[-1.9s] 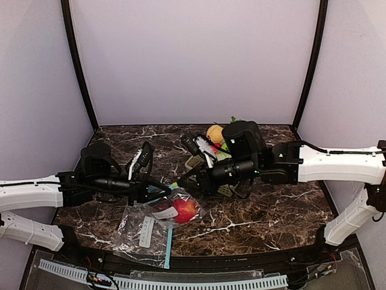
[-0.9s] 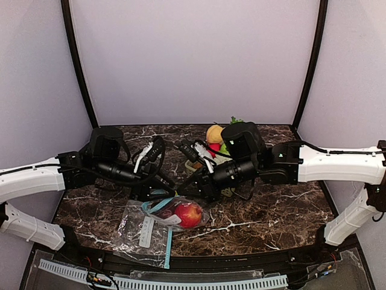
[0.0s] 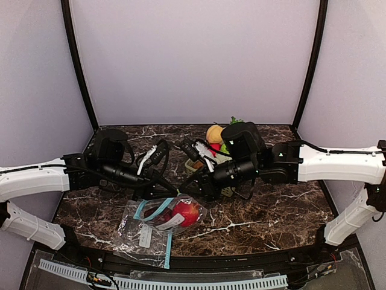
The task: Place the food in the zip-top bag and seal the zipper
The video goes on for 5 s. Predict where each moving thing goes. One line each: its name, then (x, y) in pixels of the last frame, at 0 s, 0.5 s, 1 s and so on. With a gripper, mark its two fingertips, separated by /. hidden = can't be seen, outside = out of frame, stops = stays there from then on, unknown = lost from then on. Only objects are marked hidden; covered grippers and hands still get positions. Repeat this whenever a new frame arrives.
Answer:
clear zip-top bag with red and purple food: (171, 213) (177, 209) (183, 205) (189, 201) (195, 198) (200, 194) (203, 192) (213, 185) (227, 175) (260, 160) (278, 159)
red apple: (186, 213) (190, 208) (196, 204) (203, 202) (209, 199) (213, 194) (215, 192) (225, 186) (239, 179) (267, 164) (282, 164)
dark purple vegetable: (158, 214) (163, 214) (169, 212) (176, 209) (183, 207) (189, 202) (192, 199) (201, 190) (215, 180) (250, 161) (271, 160)
left gripper: (178, 192)/(177, 195) (177, 193)/(177, 195) (177, 193)/(177, 195) (178, 193)/(177, 196) (178, 193)/(177, 196) (178, 195)/(177, 197) (177, 194)/(176, 196) (174, 194)/(173, 197) (169, 192)/(168, 195) (149, 192)/(148, 195) (131, 202)/(130, 205)
right gripper: (179, 190)/(180, 192) (189, 182)/(190, 184) (198, 176)/(199, 178) (205, 171)/(207, 174) (213, 167)/(215, 169) (219, 165)/(221, 167) (223, 163)/(224, 165) (227, 158)/(228, 160) (237, 149)/(239, 152) (264, 138)/(265, 140) (284, 139)/(286, 141)

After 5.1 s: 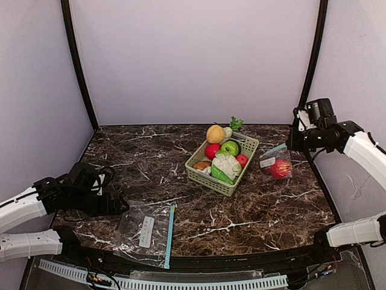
red apple: (280, 169) (280, 173) (283, 176) (283, 176) (283, 176) (283, 176) (283, 176) (283, 176) (284, 175) (286, 173) (286, 173)
clear zip-top bag with blue zipper: (145, 233) (145, 233) (145, 233) (146, 233) (148, 229) (158, 205) (165, 174) (166, 174) (165, 175) (165, 175) (172, 172)
left gripper: (129, 206)/(128, 209) (131, 209)/(131, 212) (134, 209)/(133, 213) (132, 211)/(132, 214) (133, 209)/(132, 212) (141, 185)/(141, 187) (143, 157)/(143, 159) (142, 155)/(142, 157) stops
right gripper: (286, 143)/(287, 145) (289, 153)/(290, 156) (290, 147)/(294, 155) (280, 145)/(285, 152) (266, 143)/(272, 149) (240, 147)/(243, 151) (218, 148)/(219, 151) (205, 146)/(206, 148) (201, 145)/(201, 147) stops

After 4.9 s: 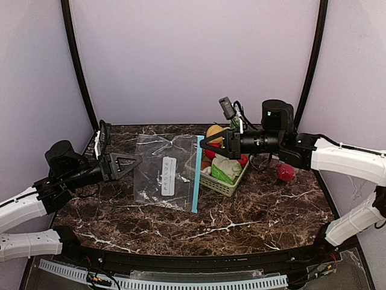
clear zip-top bag with blue zipper: (168, 173) (198, 167) (184, 192) (180, 201) (180, 202) (179, 202) (177, 201) (176, 194) (172, 187) (169, 185) (160, 181)
left gripper: (142, 158)/(142, 161) (134, 130)/(133, 133) (174, 147)/(178, 160) (191, 156)/(194, 167) (195, 164)/(195, 167) (196, 165)/(195, 167) (196, 163)/(195, 166) (190, 153)/(189, 156) (176, 142)/(176, 145) (166, 139)/(166, 141) (159, 132)/(158, 134)
right gripper: (200, 143)/(200, 144) (210, 146)/(211, 148) (202, 162)/(203, 164) (198, 169)/(199, 172) (198, 171)/(199, 173) (198, 171)/(199, 173) (197, 169)/(198, 172) (195, 167)/(197, 169) (194, 167)/(195, 170) (194, 174)/(195, 177) (194, 186)/(195, 188)

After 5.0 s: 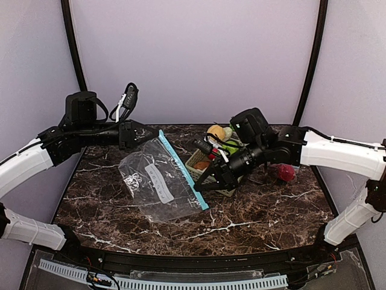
clear zip-top bag with blue zipper: (160, 181) (157, 179) (154, 177) (152, 179) (152, 182) (153, 184) (154, 185) (153, 182) (154, 182) (152, 182) (151, 185)
left gripper: (159, 132)/(158, 134) (159, 137)/(158, 139) (159, 143)/(158, 145) (158, 146)/(157, 148) (157, 148)/(156, 150) stops
right gripper: (194, 187)/(195, 189) (194, 176)/(196, 179) (195, 165)/(197, 169) (189, 165)/(192, 169) (180, 171)/(183, 176) (177, 174)/(180, 179) (176, 175)/(179, 180) (175, 173)/(177, 177) (176, 174)/(178, 177) (175, 176)/(177, 179) (174, 177)/(176, 180)

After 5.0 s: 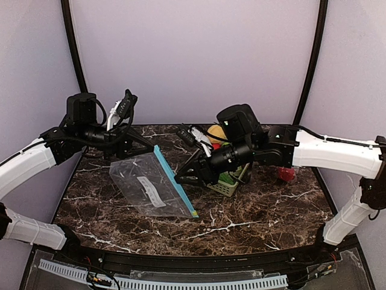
clear zip-top bag with blue zipper: (151, 185) (152, 183) (170, 169) (183, 170) (174, 174) (173, 177) (172, 176) (161, 167) (159, 162) (160, 159) (157, 162)
left gripper: (154, 147)/(153, 150) (155, 143)/(154, 149) (146, 132)/(152, 142) (164, 153)/(165, 157) (170, 162)/(170, 165) (169, 165)/(168, 168) (162, 168)/(161, 170) (151, 157)/(151, 159) (151, 153)/(150, 155) (152, 151)/(152, 153) (151, 155)/(150, 158)
right gripper: (174, 177)/(176, 180) (175, 174)/(176, 177) (190, 160)/(191, 162) (181, 165)/(182, 167) (170, 169)/(172, 172) (168, 172)/(169, 174) (170, 169)/(170, 171) (179, 162)/(180, 165) (191, 157)/(193, 160) (203, 151)/(207, 155) (212, 171)/(218, 174)

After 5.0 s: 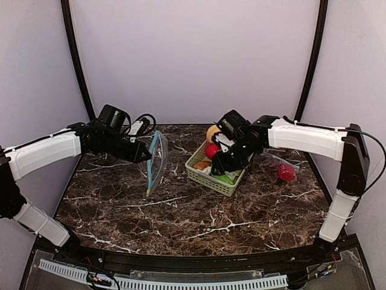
clear zip-top bag with blue zipper: (157, 162) (155, 161) (155, 161) (156, 160) (156, 160) (157, 159) (161, 162) (165, 165) stops
green bumpy cucumber: (221, 175) (221, 175) (220, 175) (220, 171) (219, 167) (219, 163) (190, 148) (160, 134) (161, 143) (164, 151) (162, 162)
left gripper: (151, 155)/(150, 158) (150, 154)/(150, 156) (150, 154)/(150, 156) (151, 153)/(150, 156) (151, 153)/(150, 155) (151, 152)/(151, 155) (155, 153)/(154, 156) (158, 155)/(157, 157) stops
right gripper: (212, 171)/(218, 174) (213, 173)/(221, 170) (212, 174)/(220, 170) (212, 167)/(219, 165) (212, 160)/(219, 160) (212, 154)/(218, 155) (186, 141)/(192, 140) (160, 129)/(165, 126) (158, 139)/(164, 136) (164, 142)/(171, 140) (180, 140)/(186, 141)

